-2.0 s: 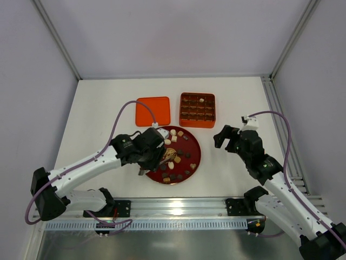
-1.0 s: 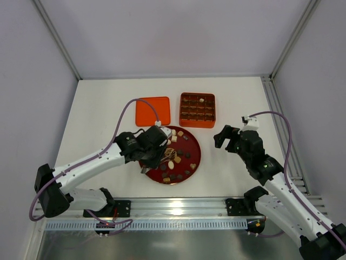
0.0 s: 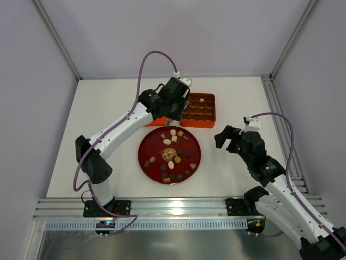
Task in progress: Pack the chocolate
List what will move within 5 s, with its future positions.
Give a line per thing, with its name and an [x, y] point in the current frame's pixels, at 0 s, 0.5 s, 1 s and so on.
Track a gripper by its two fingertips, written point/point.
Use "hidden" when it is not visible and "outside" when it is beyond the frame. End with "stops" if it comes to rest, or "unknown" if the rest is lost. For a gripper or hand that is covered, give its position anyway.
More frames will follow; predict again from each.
metal tongs: [178, 113] [179, 110] [179, 110] [178, 109] [177, 109] [171, 121] [164, 146] [162, 160] [164, 160] stops
robot's left gripper: [176, 114]/[180, 116] [177, 112]/[181, 113] [177, 111]/[180, 112] [176, 110]/[181, 112] [175, 109]/[181, 111] [166, 120]/[171, 123] [159, 151]/[165, 155] [158, 159]/[164, 163] [160, 160]/[166, 163] stops

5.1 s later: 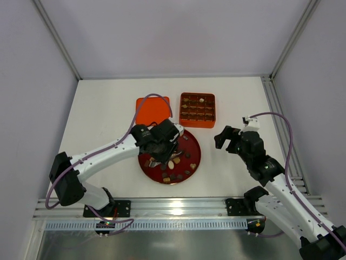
metal tongs: [165, 159] [167, 156] [167, 151] [175, 138] [181, 117] [184, 109] [185, 109] [185, 109] [185, 109] [183, 107] [157, 100]
dark chocolate: [182, 152] [182, 150] [181, 144] [188, 129] hidden hidden hidden hidden hidden hidden [193, 106]
robot's left gripper: [162, 158]/[168, 162] [164, 156]/[169, 159] [164, 152]/[168, 155] [169, 142]/[173, 144] [179, 115]/[184, 118] [181, 111]/[185, 114] [183, 109]/[187, 112] [182, 111]/[187, 114] [182, 111]/[187, 113] [182, 110]/[188, 113] [150, 97]/[156, 98]

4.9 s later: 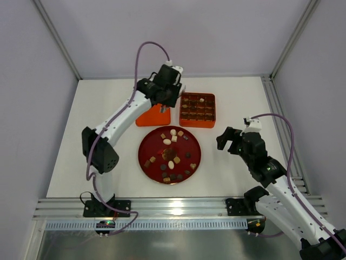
metal tongs: [173, 100] [113, 102] [108, 114] [106, 119] stops
orange lid: [153, 112] [153, 112] [153, 112] [153, 112] [153, 112] [153, 112] [153, 111] [151, 110] [151, 110] [149, 108] [148, 106]
robot's left gripper: [168, 101]/[174, 103] [110, 112]/[117, 110] [103, 122]/[115, 117] [102, 123]/[117, 118] [127, 106]/[138, 103] [131, 114]/[140, 112] [133, 113]/[136, 113] [135, 112]/[135, 112] [135, 112]/[135, 112] [132, 111]/[132, 111] [131, 110]/[131, 110]
robot's right gripper: [218, 138]/[236, 141] [216, 137]/[234, 139] [214, 138]/[231, 139] [212, 138]/[230, 139] [196, 117]/[213, 119] [178, 106]/[192, 107] [166, 101]/[179, 102] [160, 102]/[173, 102] [159, 101]/[172, 102] [159, 104]/[172, 104] [157, 103]/[170, 105]

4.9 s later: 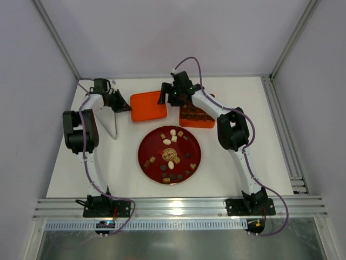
orange lid: [148, 106] [147, 104] [147, 102] [148, 98] [156, 95] [174, 90] [186, 86] [184, 87] [181, 89] stops
robot's left gripper: [132, 109]/[132, 109] [130, 108]/[130, 108] [131, 106]/[131, 106] [132, 104]/[132, 104] [126, 94]/[135, 90] [156, 93]/[172, 103] [172, 97]/[184, 109] [174, 92]/[185, 102] [177, 92]/[184, 97] [182, 96]/[182, 97] [182, 95]/[183, 95]
robot's right gripper: [158, 103]/[170, 105] [155, 103]/[167, 105] [152, 101]/[160, 104] [154, 100]/[155, 101] [164, 96]/[164, 96] [186, 92]/[186, 92] [194, 91]/[195, 91] [191, 92]/[192, 93] [188, 94]/[189, 95] [186, 93]/[187, 95] [183, 89]/[194, 97]

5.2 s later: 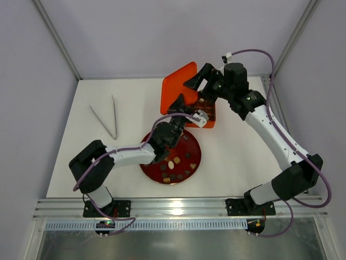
orange lid: [179, 88] [184, 86] [182, 70] [194, 91] [198, 99] [198, 101] [197, 101] [198, 103] [196, 104] [193, 104] [192, 105]
robot's left gripper: [183, 94]/[183, 95] [188, 91]/[189, 91] [184, 64]/[185, 65] [195, 88]/[195, 88] [194, 91]/[194, 91] [193, 93]/[193, 93] [194, 94]/[194, 93] [194, 95]/[194, 92] [191, 98]/[192, 93] [188, 101]/[190, 96] [185, 103]/[189, 97]
robot's right gripper: [184, 84]/[197, 93] [201, 74]/[214, 83] [223, 72]/[235, 82] [215, 87]/[227, 95] [212, 93]/[224, 101] [211, 95]/[222, 102] [209, 97]/[220, 104] [208, 97]/[219, 105] stops

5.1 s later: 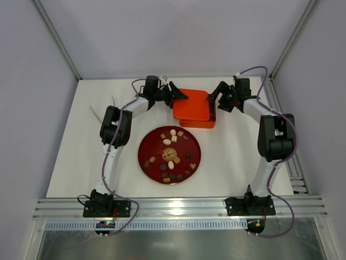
robot's left gripper: [185, 103]/[188, 97] [182, 103]/[185, 97] [181, 100]/[185, 95] [178, 107]/[183, 102] [179, 103]/[184, 99] [179, 106]/[185, 102] [180, 106]/[186, 102] [180, 107]/[186, 103] [179, 108]/[187, 105] stops
robot's right gripper: [207, 99]/[218, 106] [207, 99]/[218, 106] [206, 100]/[216, 107] [205, 101]/[215, 108] [204, 103]/[214, 110] [204, 103]/[213, 110] [204, 104]/[213, 110] [203, 103]/[213, 110] [202, 103]/[213, 109] stops

